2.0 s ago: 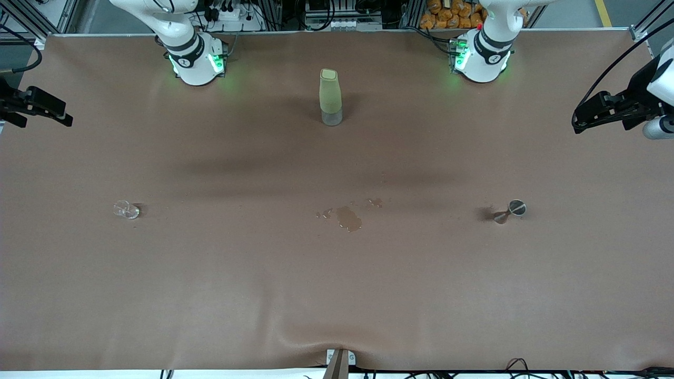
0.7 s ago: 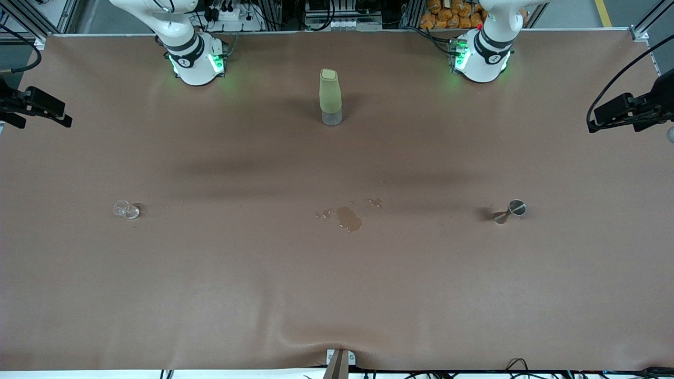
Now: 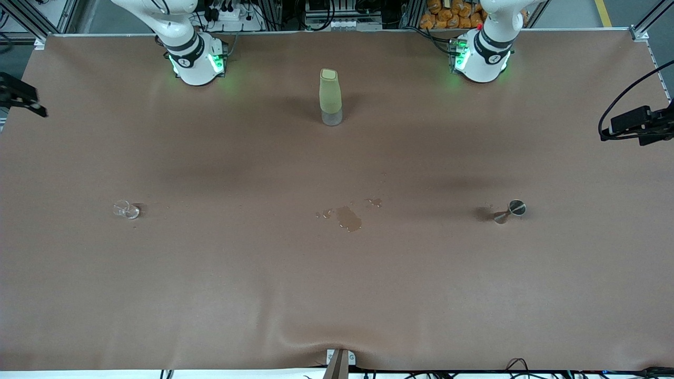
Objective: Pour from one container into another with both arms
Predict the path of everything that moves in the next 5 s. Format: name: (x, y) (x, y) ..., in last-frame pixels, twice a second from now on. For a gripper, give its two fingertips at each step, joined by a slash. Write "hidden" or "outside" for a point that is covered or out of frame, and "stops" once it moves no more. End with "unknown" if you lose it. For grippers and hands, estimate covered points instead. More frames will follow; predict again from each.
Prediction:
robot's left gripper: (602, 139)/(638, 142) (603, 142)/(633, 146) (610, 143)/(637, 147) (610, 149)/(632, 157) (611, 153)/(627, 166) (586, 166)/(591, 187) (579, 177)/(581, 206) (553, 181)/(557, 212) (542, 179)/(546, 208) (530, 183)/(535, 210) (521, 192)/(526, 219)
robot's right gripper: outside/(42, 115) outside outside outside (11, 191)/(24, 160) (52, 208)/(65, 179) (72, 218)/(87, 192) (93, 223)/(108, 198) (100, 221)/(115, 196) (111, 217)/(125, 193) (109, 216)/(123, 192)

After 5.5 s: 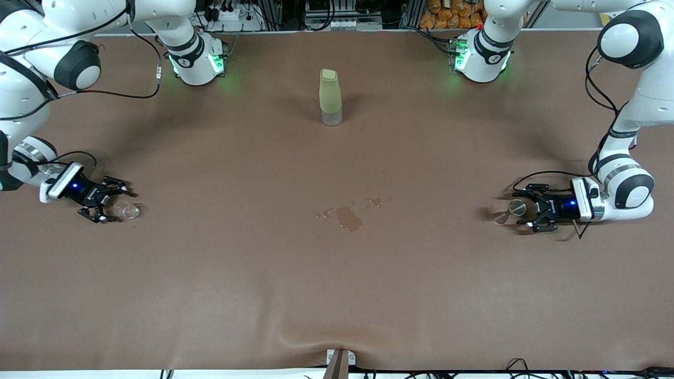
small clear glass cup: (126, 210) (126, 210) (126, 210) (128, 210) (129, 211) (129, 215) (130, 215) (135, 205) (144, 179) (158, 160) (182, 159)
steel jigger: (510, 212) (510, 212) (510, 212) (510, 212) (507, 210) (502, 214) (472, 218) (426, 224) (381, 225) (357, 227) (337, 224)
robot's left gripper: (513, 196)/(518, 221) (507, 198)/(511, 222) (504, 203)/(507, 222) (503, 206)/(505, 219) (500, 209)/(501, 215) (498, 214)/(499, 220) (464, 212)/(463, 219) (420, 222)/(419, 229) (375, 223)/(374, 230) (350, 229)/(350, 237) (325, 227)/(326, 235)
robot's right gripper: (115, 219)/(131, 196) (123, 222)/(139, 199) (126, 225)/(142, 202) (135, 223)/(145, 209) (143, 219)/(146, 215) (146, 224)/(148, 220) (152, 224)/(153, 219) (157, 210)/(158, 204) (167, 181)/(168, 175) (174, 161)/(175, 155) (198, 164)/(199, 158)

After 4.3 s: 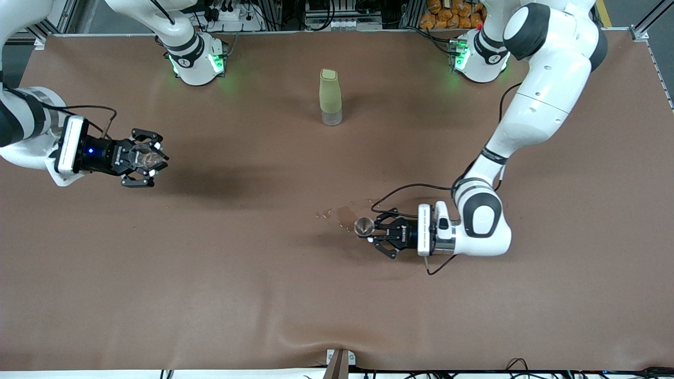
small clear glass cup: (150, 160) (173, 159) (201, 160) (248, 163) (278, 172) (294, 186) (308, 198) stops
steel jigger: (363, 227) (344, 225) (327, 223) (320, 222) (315, 222) stops
robot's left gripper: (359, 228)/(359, 235) (334, 228)/(334, 235) (321, 227)/(322, 235) (314, 226)/(315, 233) (310, 225)/(310, 232) stops
robot's right gripper: (173, 165)/(174, 159) (186, 163)/(187, 157) (227, 164)/(228, 158) (275, 167)/(275, 161) (315, 180)/(316, 173) (328, 194)/(329, 188) (333, 207)/(334, 201) (332, 211)/(334, 205) (332, 210)/(333, 204) (336, 204)/(337, 198) (335, 204)/(336, 198)

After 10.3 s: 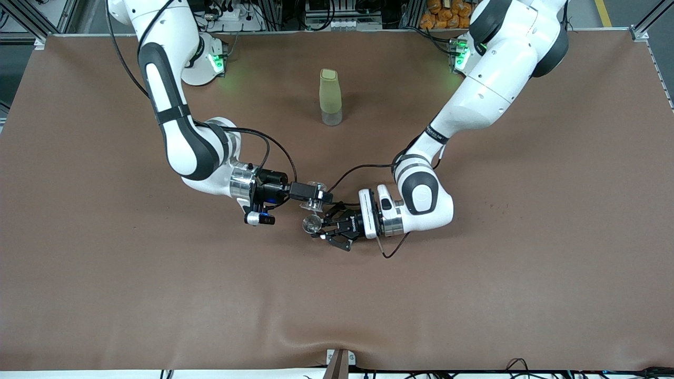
small clear glass cup: (314, 197) (312, 202) (291, 207) (230, 208) (184, 199) (164, 197) (160, 199) (162, 202) (168, 204) stops
steel jigger: (313, 225) (315, 226) (333, 235) (384, 240) (454, 227) (481, 211) (491, 207) (488, 205) stops
robot's left gripper: (309, 228)/(310, 235) (311, 229)/(311, 236) (324, 238)/(325, 245) (376, 244)/(376, 251) (449, 228)/(449, 235) (474, 208)/(473, 214) (487, 203)/(486, 210) (482, 201)/(481, 207) (479, 200)/(478, 206) (482, 194)/(479, 214) (497, 193)/(494, 220)
robot's right gripper: (340, 200)/(340, 199) (339, 201)/(339, 200) (323, 208)/(324, 203) (256, 211)/(256, 205) (207, 201)/(207, 195) (186, 201)/(186, 196) (182, 204)/(182, 199) (183, 206)/(184, 201) (186, 208)/(187, 204) (187, 208)/(188, 203) (174, 218)/(177, 194)

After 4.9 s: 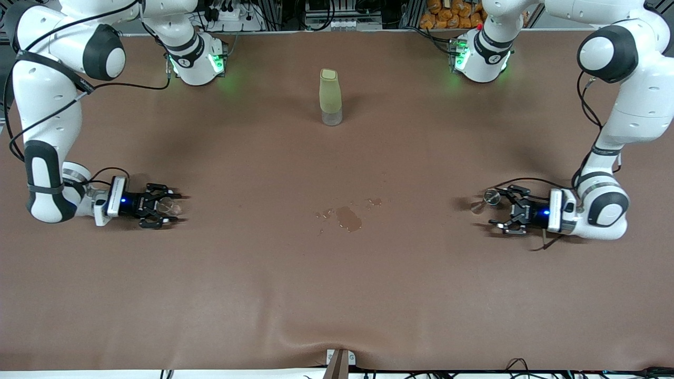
robot's left gripper: (492, 193)/(489, 220) (529, 189)/(524, 217) (569, 189)/(569, 216) (592, 180)/(608, 205) (600, 171)/(627, 195) (563, 157)/(601, 172) (558, 155)/(600, 161) (570, 146)/(613, 149) (574, 136)/(618, 136) (584, 133)/(628, 132) (580, 130)/(626, 130)
robot's right gripper: (178, 217)/(181, 196) (148, 215)/(151, 188) (93, 211)/(96, 181) (13, 187)/(27, 156) outside/(15, 122) (16, 122)/(57, 110) (30, 132)/(73, 124) (23, 129)/(65, 123) stops

